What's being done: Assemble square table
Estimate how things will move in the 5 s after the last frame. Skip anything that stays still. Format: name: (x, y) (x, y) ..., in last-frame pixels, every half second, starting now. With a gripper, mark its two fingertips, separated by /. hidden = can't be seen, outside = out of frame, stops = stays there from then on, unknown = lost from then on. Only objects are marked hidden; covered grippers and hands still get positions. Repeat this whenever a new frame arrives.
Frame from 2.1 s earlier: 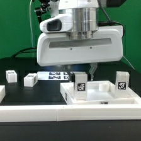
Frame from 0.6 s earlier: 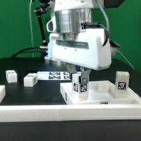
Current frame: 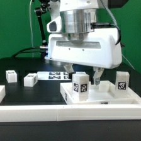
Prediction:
gripper: (74, 80)/(93, 84) (71, 81)/(96, 83) (71, 81)/(98, 82) (68, 83)/(91, 80) (74, 83)/(85, 81) (74, 82)/(86, 82) (75, 82)/(86, 83) (76, 81)/(85, 83) (75, 81)/(86, 84) (71, 80)/(92, 84) (71, 81)/(93, 84)

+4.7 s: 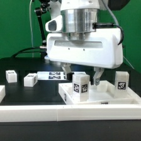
white square tabletop: (94, 94) (94, 94) (94, 94) (94, 94) (94, 94) (94, 94) (93, 95) (98, 96) (99, 96) stops
white table leg: (81, 88) (81, 88) (81, 88) (81, 88) (81, 88) (81, 88) (78, 88) stops
white table leg: (122, 85) (122, 85) (122, 85) (122, 85) (122, 85) (122, 85) (120, 86) (123, 88) stops
gripper: (71, 80)/(93, 84) (70, 81)/(92, 84) (70, 82)/(96, 83) (68, 82)/(95, 81) (68, 82)/(91, 79) (67, 83)/(87, 78) (72, 82)/(83, 80) (71, 81)/(83, 81) (73, 80)/(85, 81) (69, 80)/(89, 82) (73, 70)/(96, 72)

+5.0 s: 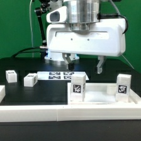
gripper: (73, 70)/(96, 72) (74, 70)/(96, 73) (79, 67)/(98, 70) (82, 66)/(97, 71) (89, 68)/(97, 75) (94, 72)/(102, 79) (95, 74)/(103, 81) (89, 78)/(98, 83) (87, 81)/(96, 86) (85, 87)/(94, 93) (88, 88)/(93, 91)

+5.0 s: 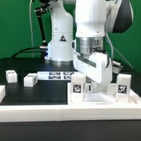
white square tabletop: (99, 96) (99, 96) (98, 96) (89, 94) (84, 93) (84, 91) (82, 90) (78, 89) (76, 90) (77, 91) (85, 92)
white table leg: (78, 89) (81, 89) (81, 89) (83, 89) (92, 86) (103, 82) (108, 78) (103, 75) (98, 74) (93, 74) (97, 74)
white table leg: (123, 89) (126, 88) (125, 88) (117, 82) (112, 79) (100, 75) (87, 72) (75, 72) (65, 72) (60, 73) (65, 74)
gripper: (88, 88)/(93, 91) (88, 89)/(90, 90) (87, 89)/(88, 90) (70, 88)/(72, 89) (59, 89)/(61, 89) (55, 90)/(57, 90) (59, 94)/(61, 94) (60, 95)/(61, 95) (73, 99)/(73, 98) (80, 100)/(80, 99) (89, 102)/(88, 101)

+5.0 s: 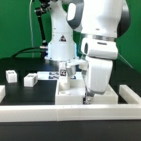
white square tabletop: (85, 92) (100, 95) stops
white table leg: (97, 74) (111, 77) stops
white table leg: (65, 74) (76, 76) stops
gripper: (89, 102)/(88, 101) (107, 107)/(106, 106) (103, 107)/(101, 102) (97, 92)/(94, 84) (71, 74)/(73, 69) (62, 77)/(72, 73) (40, 75)/(58, 72) (24, 72)/(47, 71) (21, 72)/(44, 72) (20, 72)/(41, 72) (22, 73)/(42, 73)

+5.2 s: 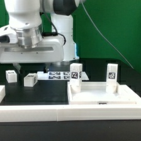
white table leg: (31, 80) (31, 80) (31, 80) (31, 80) (31, 80) (32, 78) (37, 75) (38, 74) (38, 68) (36, 69) (35, 69)
gripper: (22, 74)/(42, 73) (23, 75)/(43, 74) (17, 78)/(36, 77) (17, 80)/(36, 79) (19, 83)/(37, 82) (25, 83)/(34, 83) (30, 80)/(39, 79) (33, 77)/(42, 76) (33, 68)/(43, 68) (28, 70)/(38, 70) (30, 63)/(42, 63)

